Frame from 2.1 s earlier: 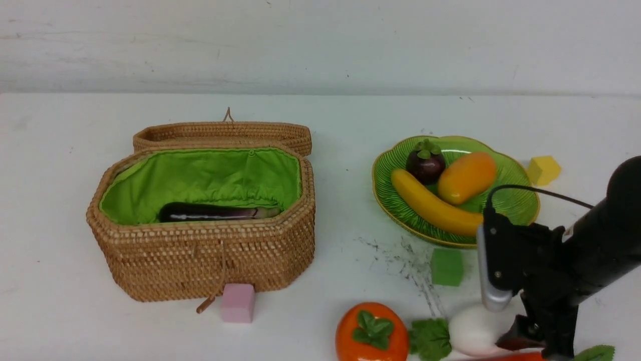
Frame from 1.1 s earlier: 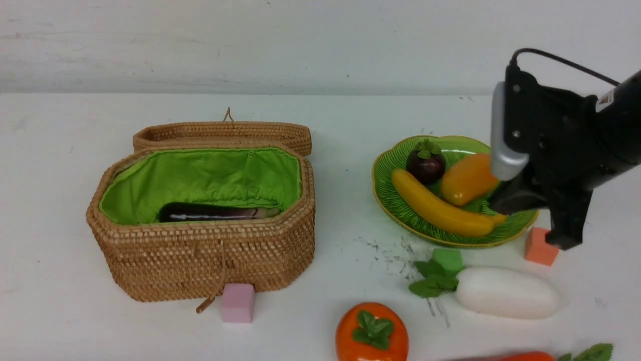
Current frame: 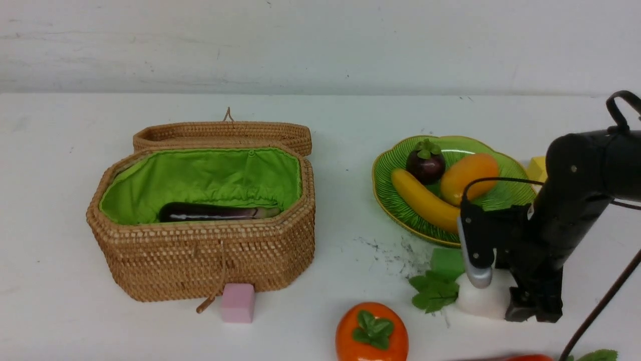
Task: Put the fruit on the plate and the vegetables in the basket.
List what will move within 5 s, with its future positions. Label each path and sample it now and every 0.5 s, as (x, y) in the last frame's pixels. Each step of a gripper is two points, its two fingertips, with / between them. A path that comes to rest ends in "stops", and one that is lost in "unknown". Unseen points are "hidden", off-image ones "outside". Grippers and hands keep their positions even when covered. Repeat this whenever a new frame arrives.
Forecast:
white radish with green leaves: (493, 295) (470, 207) (345, 107) (255, 129) (226, 217) (223, 230) (222, 233) (222, 233) (222, 233) hidden hidden
orange carrot with green leaves: (527, 359) (527, 359) (527, 359) (527, 359) (527, 359) (527, 359) (527, 359) (527, 359) (516, 352) (445, 318) (339, 268)
robot's right gripper: (511, 318)/(499, 278) (510, 259)/(504, 212) (364, 109)/(377, 71) (224, 172)/(238, 138) (226, 175)/(245, 133) (376, 152)/(392, 125) (537, 275)/(552, 257) outside/(554, 316) outside (455, 215)/(460, 183) (236, 182)/(248, 153)

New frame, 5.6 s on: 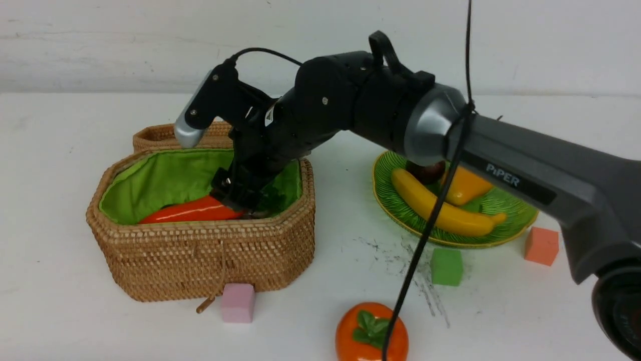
orange persimmon: (372, 335) (372, 335) (372, 335) (372, 335) (372, 335) (372, 335) (372, 335) (372, 335) (370, 334) (362, 328) (404, 251)
robot's right gripper: (217, 195)/(240, 149) (354, 140)/(381, 115) (465, 311)/(493, 297) (429, 308)/(457, 302) (433, 329)/(462, 322) (425, 353)/(453, 347) (407, 346)/(440, 340) (370, 354)/(403, 347) (373, 335)/(408, 331) (354, 347)/(380, 345) (391, 219)/(412, 224)

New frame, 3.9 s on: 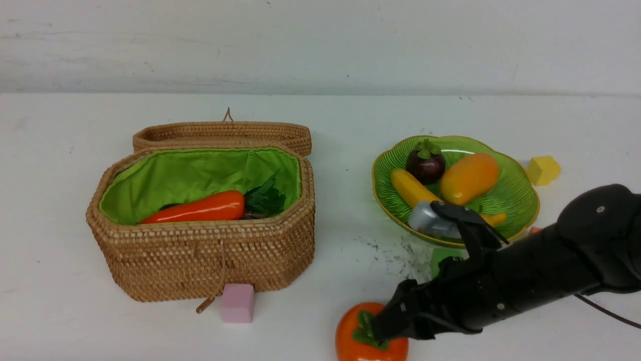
orange persimmon: (372, 335) (364, 329) (381, 287) (471, 135) (466, 125) (462, 142) (463, 150) (467, 152) (472, 153) stops
yellow-orange mango: (468, 178) (468, 178) (468, 178) (468, 178) (473, 182) (481, 188) (480, 187) (482, 189) stops
robot's right gripper: (373, 332)/(407, 327) (354, 345)/(383, 344) (364, 283)/(385, 282) (483, 125)/(507, 138) (461, 120)/(484, 129) (455, 132)/(487, 139) (569, 107)/(594, 103) outside outside outside outside

